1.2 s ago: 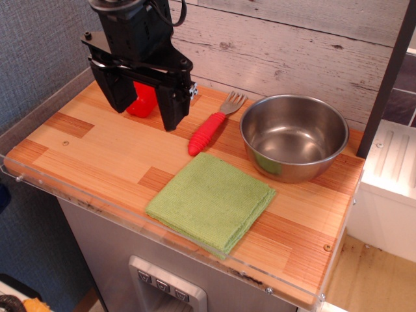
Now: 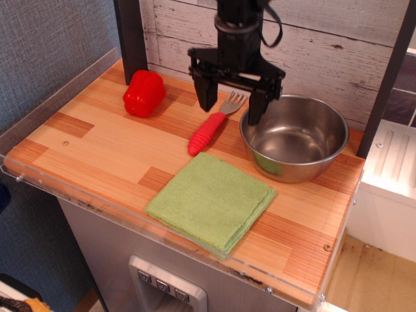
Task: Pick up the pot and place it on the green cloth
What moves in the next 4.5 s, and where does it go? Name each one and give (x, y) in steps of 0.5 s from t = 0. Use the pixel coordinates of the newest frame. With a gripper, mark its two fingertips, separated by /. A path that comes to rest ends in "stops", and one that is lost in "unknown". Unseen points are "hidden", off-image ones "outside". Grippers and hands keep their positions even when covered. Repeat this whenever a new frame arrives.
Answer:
stainless steel pot: (294, 138) (293, 140) (293, 143) (276, 149) (247, 158) (219, 166) (203, 175) (205, 182) (207, 187) (207, 187)
black robot gripper: (206, 110)/(252, 124) (218, 124)/(250, 133) (230, 139)/(247, 143) (218, 150)/(229, 152) (188, 159)/(200, 162) (159, 169)/(171, 172) (141, 174)/(156, 177) (140, 175)/(161, 177) (121, 152)/(153, 157) (83, 106)/(130, 116)

